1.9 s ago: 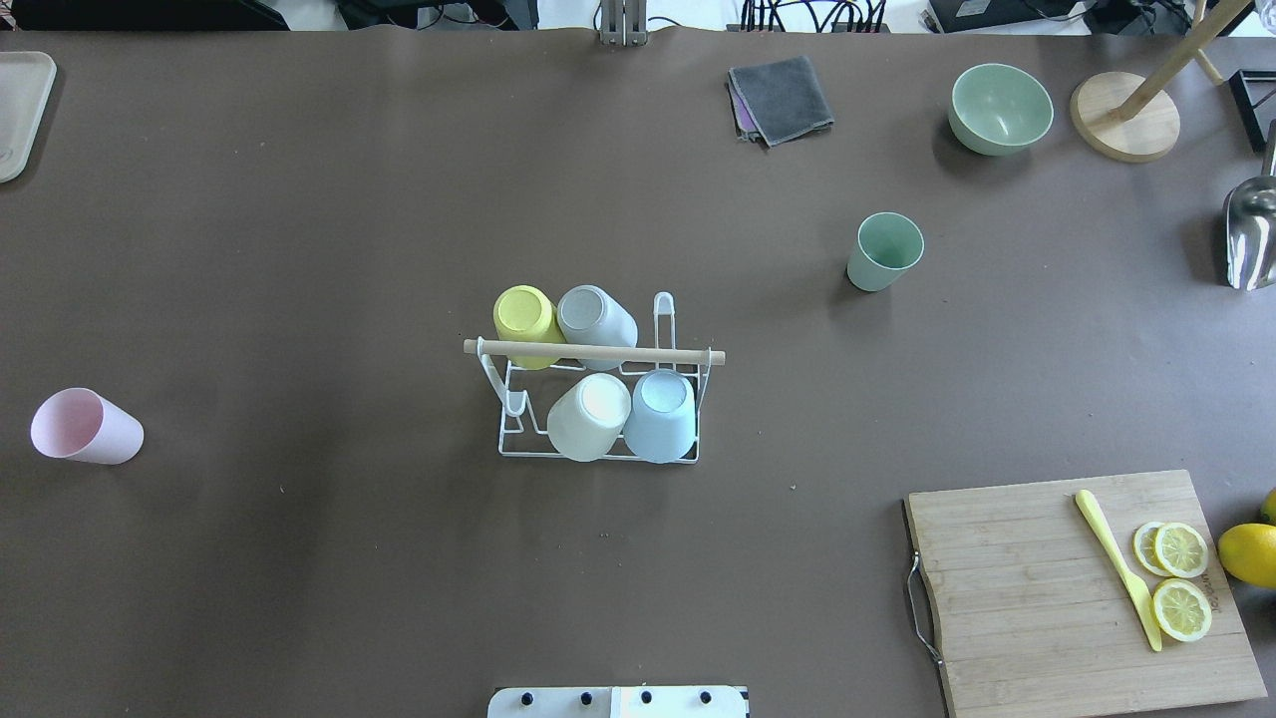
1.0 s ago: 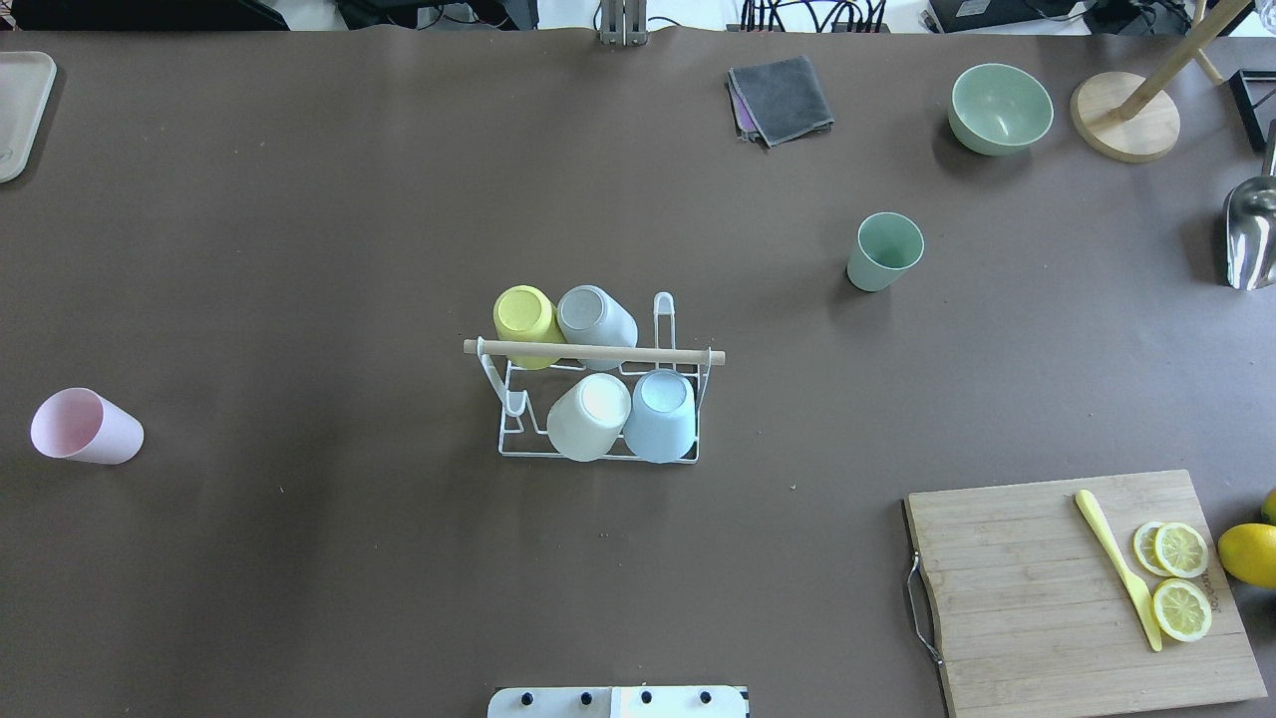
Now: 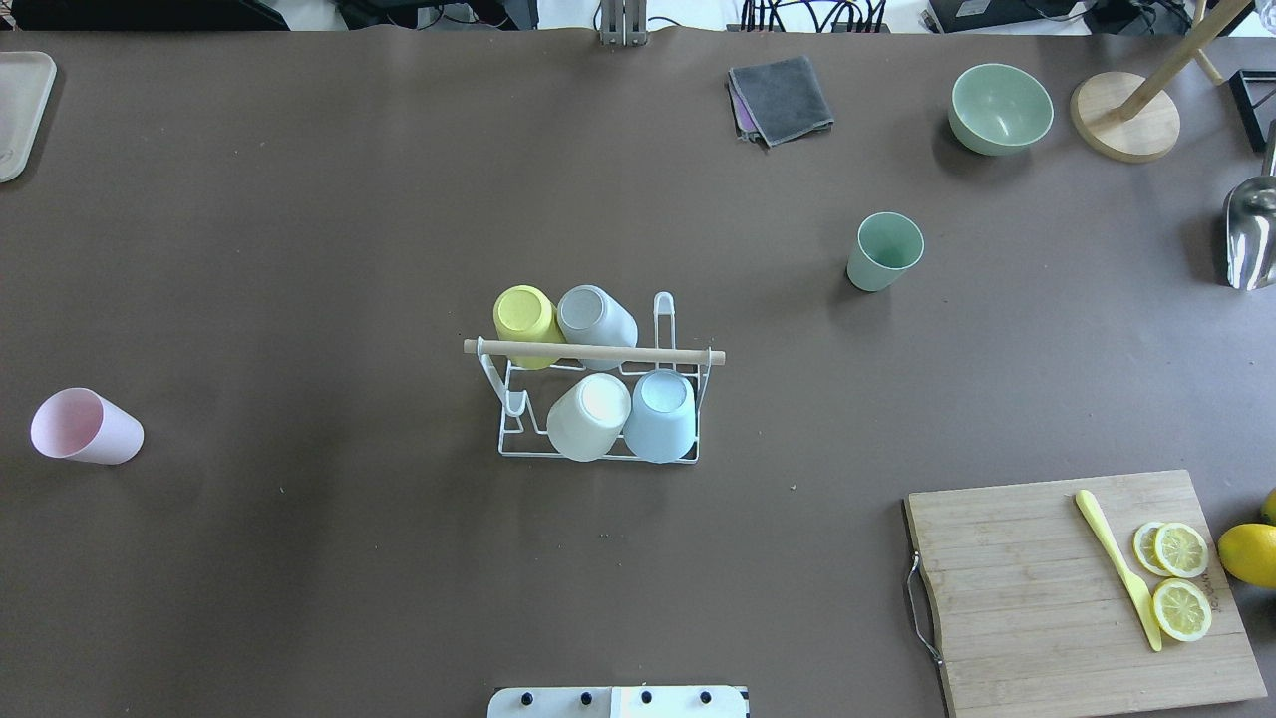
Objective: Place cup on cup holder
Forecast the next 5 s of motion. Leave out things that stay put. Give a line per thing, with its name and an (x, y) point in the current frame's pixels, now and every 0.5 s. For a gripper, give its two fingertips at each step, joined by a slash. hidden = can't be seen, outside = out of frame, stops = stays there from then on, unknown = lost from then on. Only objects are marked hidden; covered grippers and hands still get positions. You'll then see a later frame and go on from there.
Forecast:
robot's left gripper: outside outside outside outside outside outside outside/(40, 370) (26, 322)/(83, 366) (43, 338)/(94, 382) (63, 360)/(111, 405) (80, 385)/(125, 431)
robot's right gripper: outside outside outside outside outside (1247, 217)/outside (1177, 190)/(1259, 188) (1069, 170)/(1151, 166) (961, 127)/(1041, 124) (896, 124)/(968, 114) (861, 144)/(927, 128)

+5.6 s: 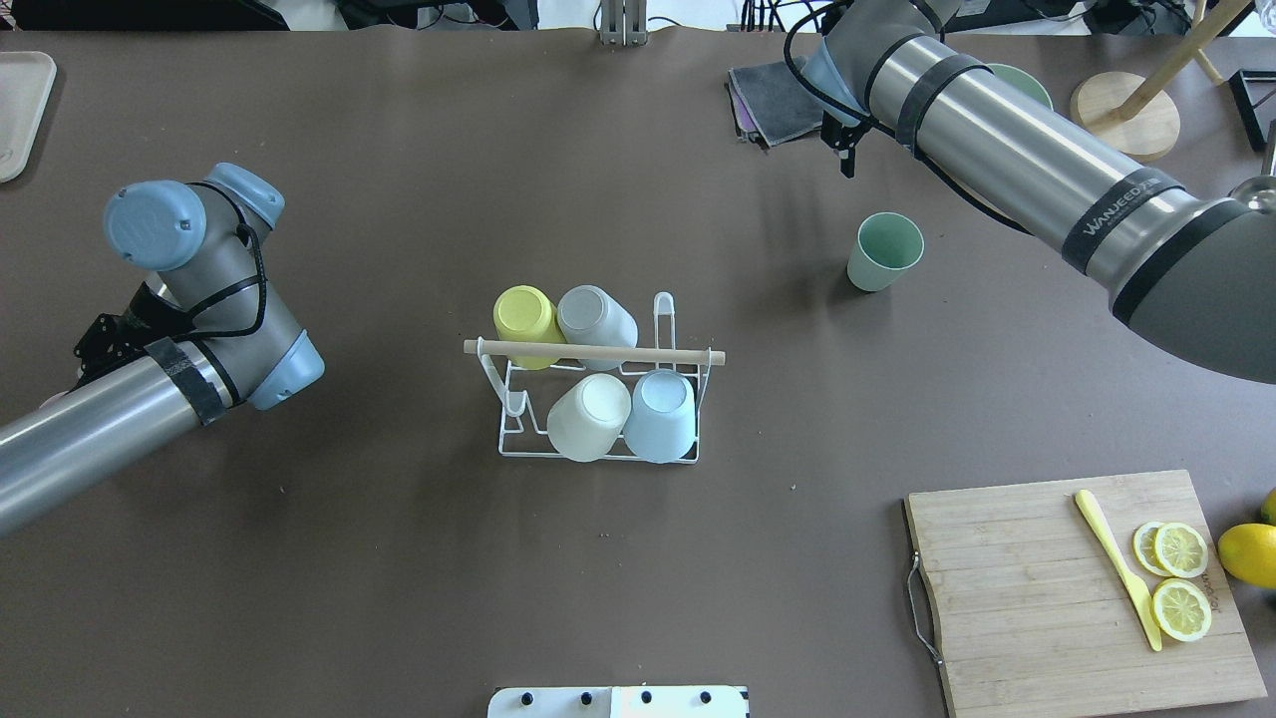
pink cup: hidden hidden (86, 427) (86, 427) (113, 406) (164, 382) (246, 363) (317, 360) (372, 379) (417, 397) (435, 402)
mint green cup: (885, 251) (885, 251) (885, 251) (885, 251) (885, 251) (885, 251) (889, 232) (887, 183) (873, 120) (856, 72) (831, 64)
robot's left gripper: (78, 401)/(120, 449) (61, 406)/(103, 455) (52, 414)/(94, 462) (49, 423)/(82, 459) (61, 378)/(94, 412) (140, 380)/(177, 410) (228, 355)/(261, 386) (332, 348)/(361, 389) (370, 335)/(409, 379) (423, 385)/(473, 428) (425, 382)/(482, 423)
robot's right gripper: (850, 178)/(914, 161) (831, 220)/(894, 202) (829, 252)/(891, 231) (844, 266)/(904, 244) (843, 277)/(903, 254) (847, 283)/(905, 260) (860, 270)/(904, 253) (857, 216)/(900, 199) (835, 139)/(881, 123) (806, 92)/(854, 77) (777, 68)/(824, 55)

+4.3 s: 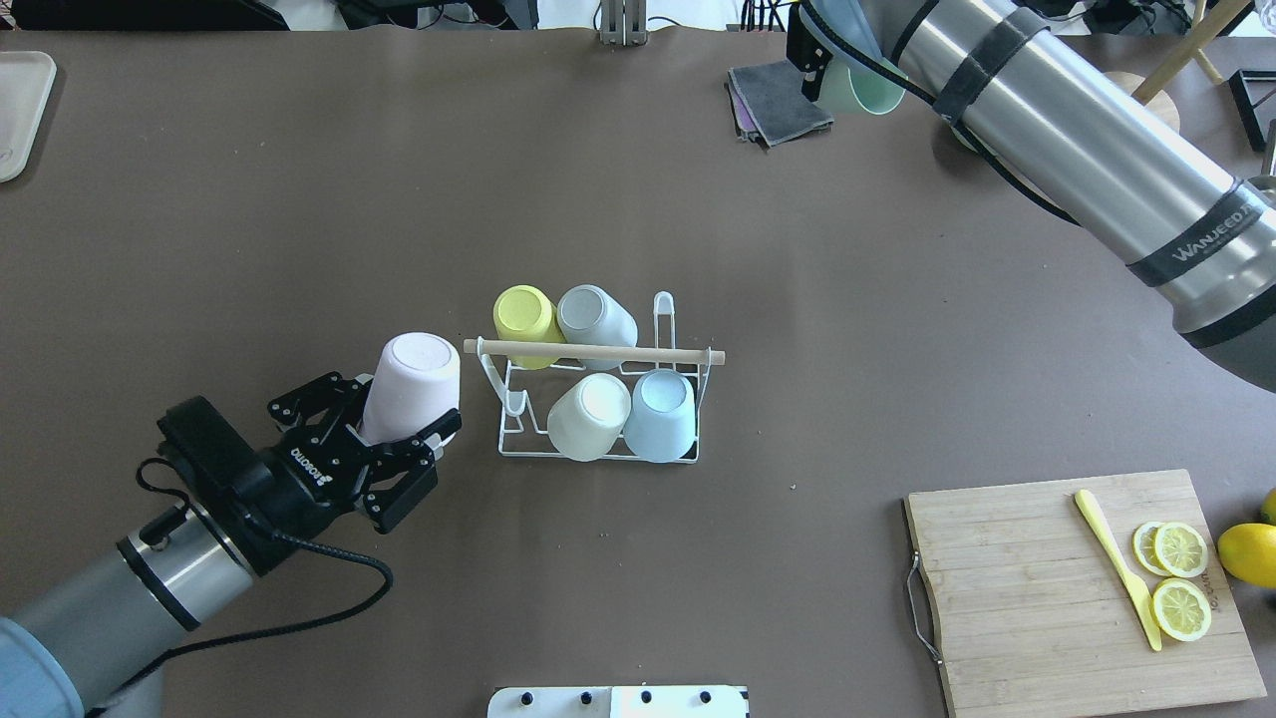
pink cup: (411, 393) (431, 408) (445, 384) (465, 370) (481, 363) (488, 365) (495, 371) (504, 377) (515, 394) (520, 406) (520, 407)
mint green cup: (863, 76) (839, 65) (810, 67) (780, 77) (737, 109) (689, 180) (663, 228) (652, 253) (647, 267) (647, 275) (654, 280)
robot's left gripper: (409, 370)/(456, 413) (427, 390)/(482, 431) (436, 361)/(494, 398) (443, 346)/(501, 380) (471, 343)/(527, 374) (478, 347)/(532, 377) (489, 354)/(543, 383) (497, 360)/(550, 389) (482, 362)/(554, 404) (448, 344)/(523, 388) (388, 325)/(464, 374)
robot's right gripper: (813, 101)/(861, 85) (788, 74)/(837, 61) (756, 58)/(799, 45) (755, 65)/(791, 50) (705, 90)/(738, 70) (656, 158)/(682, 134) (628, 230)/(649, 201) (620, 250)/(643, 219) (616, 255)/(639, 225) (617, 268)/(639, 238) (625, 272)/(647, 242)

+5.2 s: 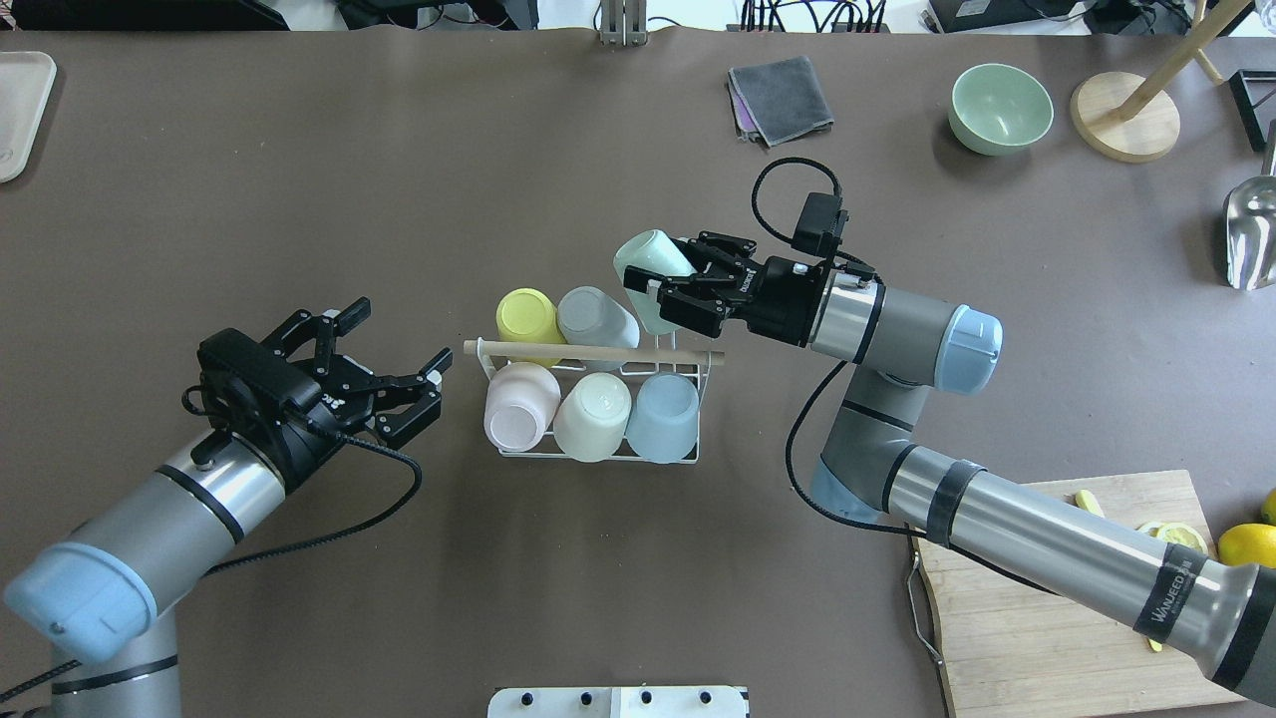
mint green cup: (656, 281) (667, 322) stops
robot's left gripper: (373, 305)/(448, 354) (273, 247)/(345, 284) (53, 234)/(136, 246) outside outside outside outside outside outside stops
robot's right gripper: (626, 272)/(648, 242) (642, 281)/(668, 240) (665, 240)/(693, 199) (703, 97)/(748, 66) outside (866, 58)/(935, 56) (960, 165)/(1037, 170) (1083, 288)/(1165, 286) (1259, 324)/outside outside outside

